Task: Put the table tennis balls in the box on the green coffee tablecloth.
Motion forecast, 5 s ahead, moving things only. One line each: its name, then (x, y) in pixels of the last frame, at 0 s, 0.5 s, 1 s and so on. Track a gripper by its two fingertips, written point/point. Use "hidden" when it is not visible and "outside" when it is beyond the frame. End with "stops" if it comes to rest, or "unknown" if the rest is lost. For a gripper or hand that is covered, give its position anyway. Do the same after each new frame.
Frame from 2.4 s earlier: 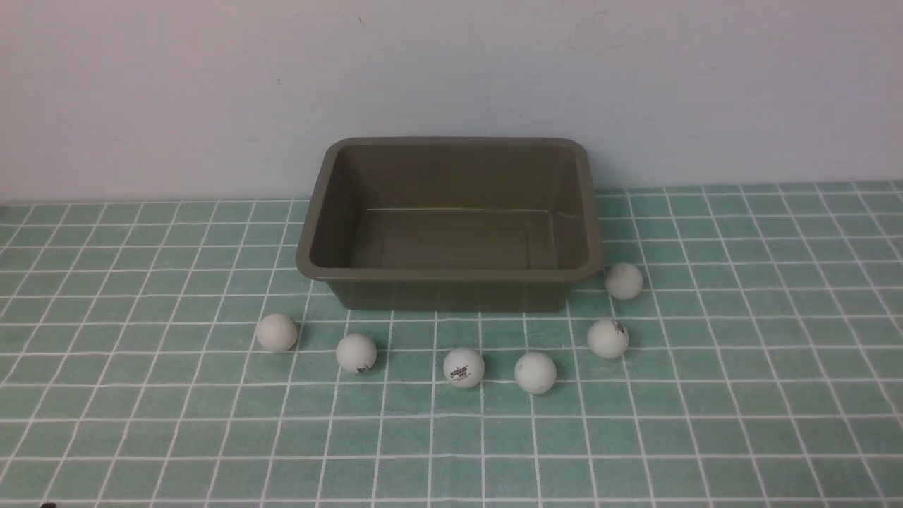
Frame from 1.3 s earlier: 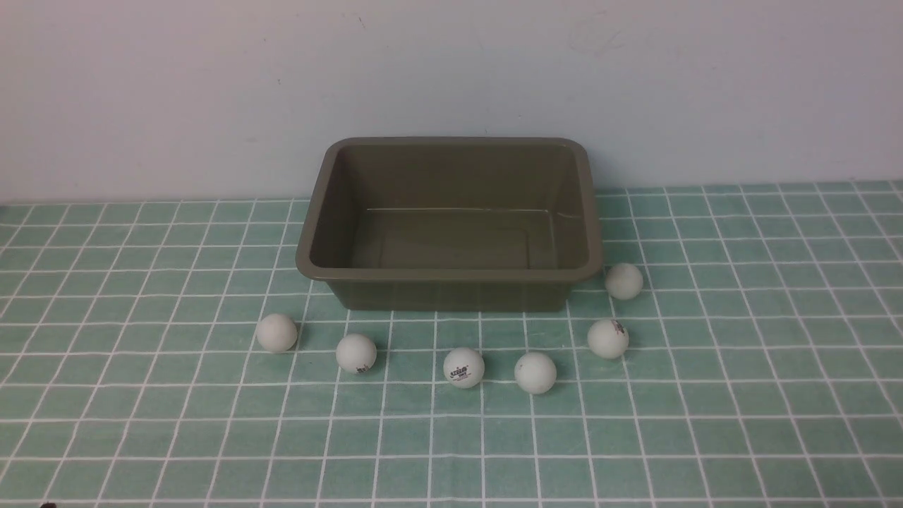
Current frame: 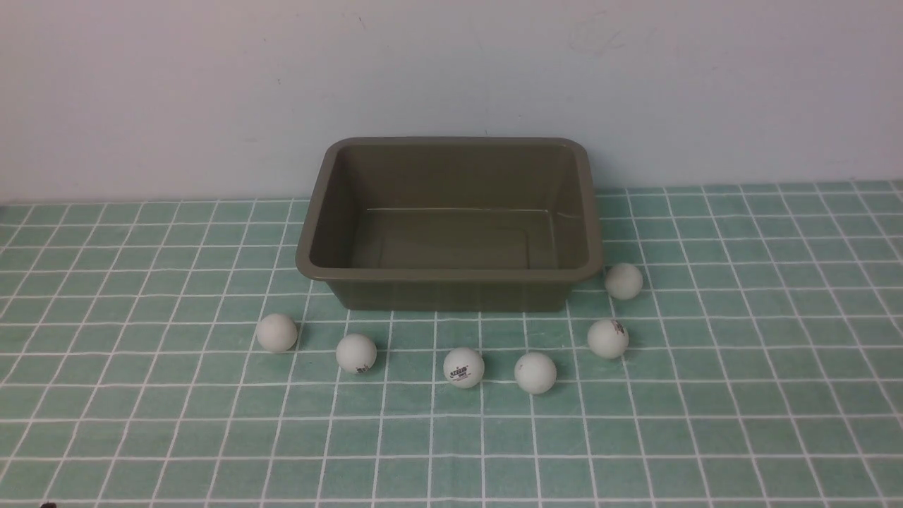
robot's left gripper: outside outside outside outside (38, 490)/(63, 477) (44, 482)/(63, 468) (60, 478)/(90, 473) (120, 469)/(154, 487) (152, 403)/(189, 419) (146, 314)/(179, 327) (186, 315)/(217, 324)

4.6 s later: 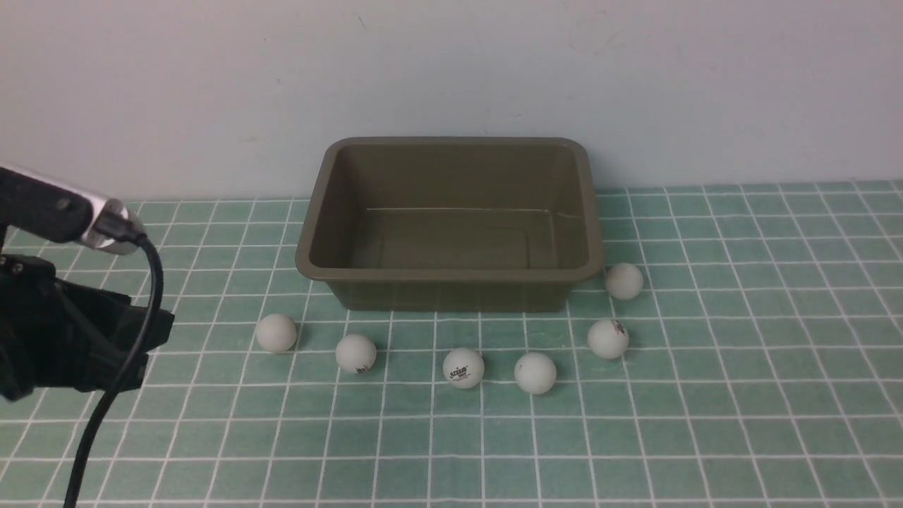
white table tennis ball: (277, 333) (277, 333) (274, 333) (268, 332) (262, 332) hidden hidden (372, 275) (397, 231) (446, 206) (482, 211)
robot's left gripper: (152, 312)/(183, 324) (201, 298)/(237, 308) (270, 297)/(302, 312) (286, 304)/(317, 320) (284, 327)/(308, 340) (298, 225)/(325, 237) (383, 204)/(413, 226) (344, 179)/(360, 184) (323, 266)/(331, 268) (341, 415)/(352, 417) (343, 339)/(382, 350)

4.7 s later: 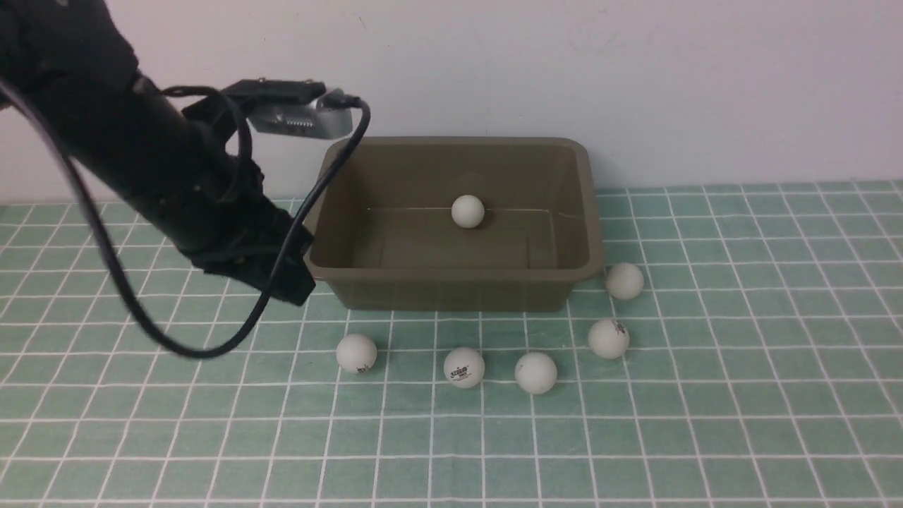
white table tennis ball: (467, 212) (496, 210) (525, 208) (540, 207) stops
white table tennis ball: (356, 353) (356, 353) (356, 353) (356, 353) hidden (405, 230) (399, 241) (401, 245) (418, 249) (438, 263) (452, 264)
robot's left gripper: (341, 347)/(366, 354) (344, 346)/(383, 356) (360, 346)/(398, 356) (406, 323)/(431, 332) (383, 195)/(411, 207) (356, 158)/(397, 172) (294, 245)/(327, 259) (197, 151)/(231, 166) (196, 176)/(230, 192) (198, 195)/(230, 212) (198, 195)/(230, 212)
robot's right gripper: outside outside outside outside outside outside outside (846, 265)/(872, 247) (701, 261)/(718, 247) (665, 237)/(698, 223) (641, 268)/(674, 254)

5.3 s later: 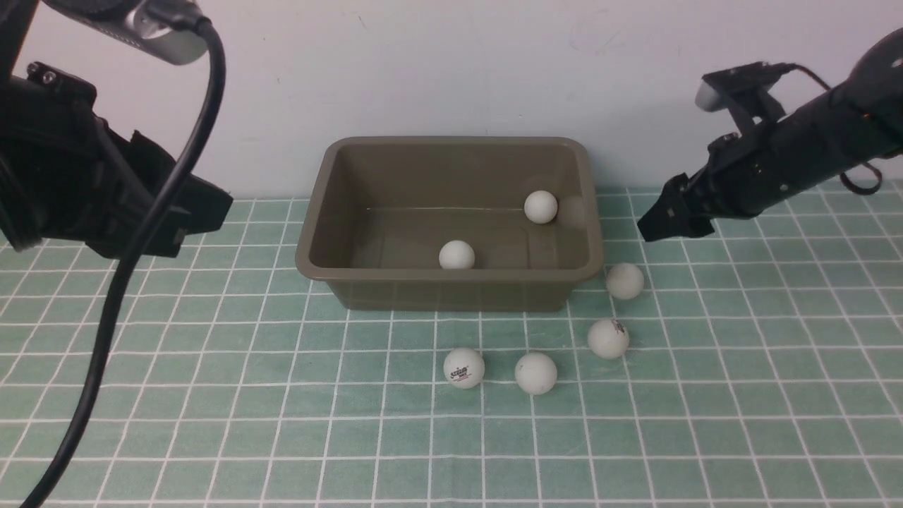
white table tennis ball: (624, 281) (624, 281) hidden (576, 164) (534, 223) (493, 227) (477, 210) (480, 209) (502, 209) (497, 211) (487, 213)
robot's left gripper: (198, 197)/(231, 213) (198, 203)/(231, 219) (198, 203)/(231, 219) (201, 205)/(233, 221) (210, 227)/(241, 242) (210, 223)/(242, 239) (209, 195)/(241, 210) (212, 195)/(244, 210) (215, 211)/(246, 226) stops
robot's right gripper: (627, 286)/(659, 270) (621, 298)/(650, 283) (634, 220)/(660, 206) (556, 182)/(576, 165) (530, 187)/(560, 156) (670, 102)/(701, 79) (707, 183)/(724, 173) (707, 337)/(724, 325) (617, 323)/(651, 301) (623, 349)/(656, 329) (606, 348)/(638, 330)

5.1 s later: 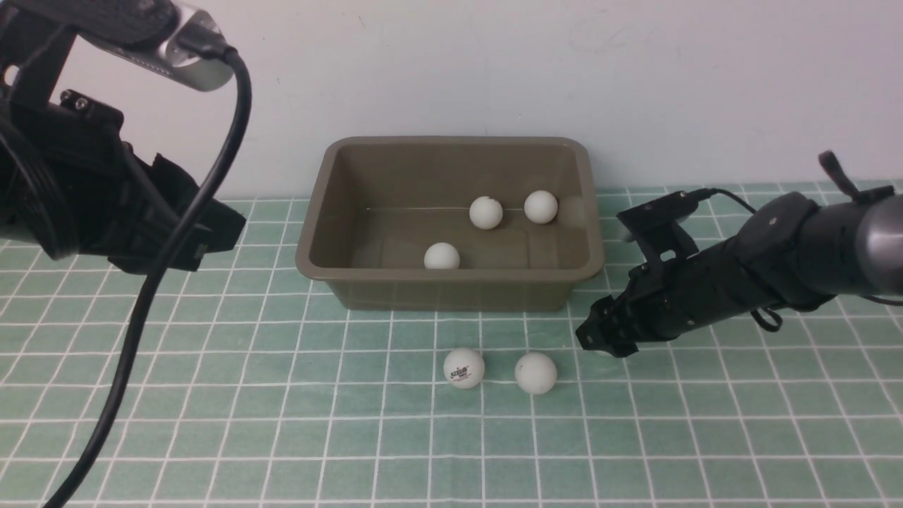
white table tennis ball: hidden hidden (571, 188) (543, 251) hidden hidden (488, 283) (476, 281) stops
white table tennis ball: (535, 373) (535, 373) (535, 373) (535, 373) (535, 373) (535, 373) (535, 373) (535, 373) hidden (535, 373) (527, 344)
robot's left gripper: (215, 216)/(246, 232) (213, 217)/(244, 232) (213, 205)/(244, 221) (213, 205)/(244, 221) (213, 205)/(244, 221) (212, 187)/(244, 202) (211, 175)/(243, 190) (212, 187)/(244, 202) stops
robot's right gripper: (602, 345)/(634, 328) (664, 295)/(693, 282) (598, 182)/(624, 171) (544, 225)/(569, 212) (605, 92)/(642, 65) (728, 57)/(772, 31) (643, 329)/(671, 312) (554, 369)/(595, 349) (529, 377)/(571, 359) (536, 367)/(564, 356) (531, 369)/(559, 357)

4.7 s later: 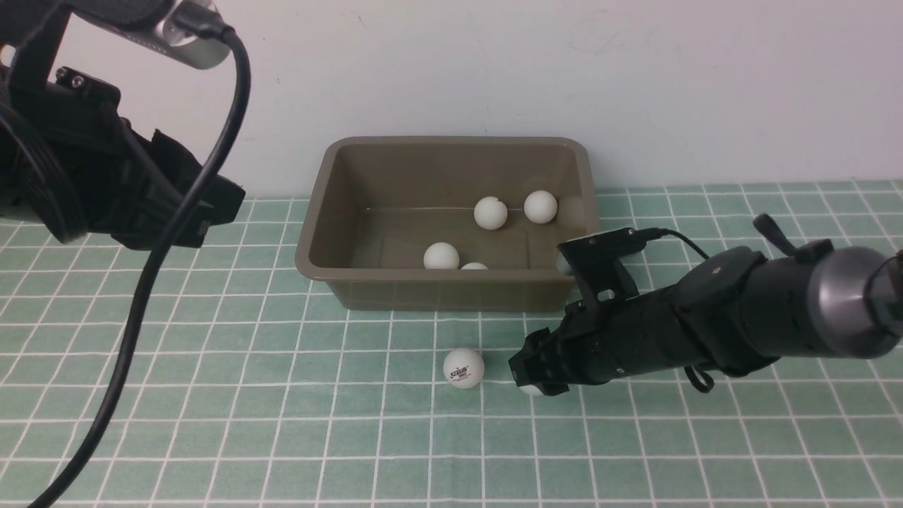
white table tennis ball: (535, 373) (522, 325) hidden (543, 274) (545, 278) hidden hidden hidden hidden hidden hidden
white table tennis ball: (463, 368) (463, 368) (463, 368) (463, 368) (463, 368) (463, 368) (463, 368) (463, 368) (509, 331) (493, 254) (403, 201)
robot's left gripper: (212, 188)/(244, 203) (212, 188)/(244, 203) (213, 198)/(244, 214) (220, 214)/(251, 230) (304, 243)/(329, 263) (437, 325)/(461, 336) (454, 335)/(497, 342) (478, 341)/(520, 348) (486, 362)/(515, 370) (537, 218)/(565, 231) (386, 155)/(426, 171)
robot's right gripper: (535, 367)/(564, 356) (524, 331)/(552, 318) (544, 196)/(574, 184) (536, 213)/(567, 199) (555, 98)/(604, 67) outside (621, 5)/outside (620, 8)/outside (620, 6)/outside (615, 19)/outside (611, 33)/outside

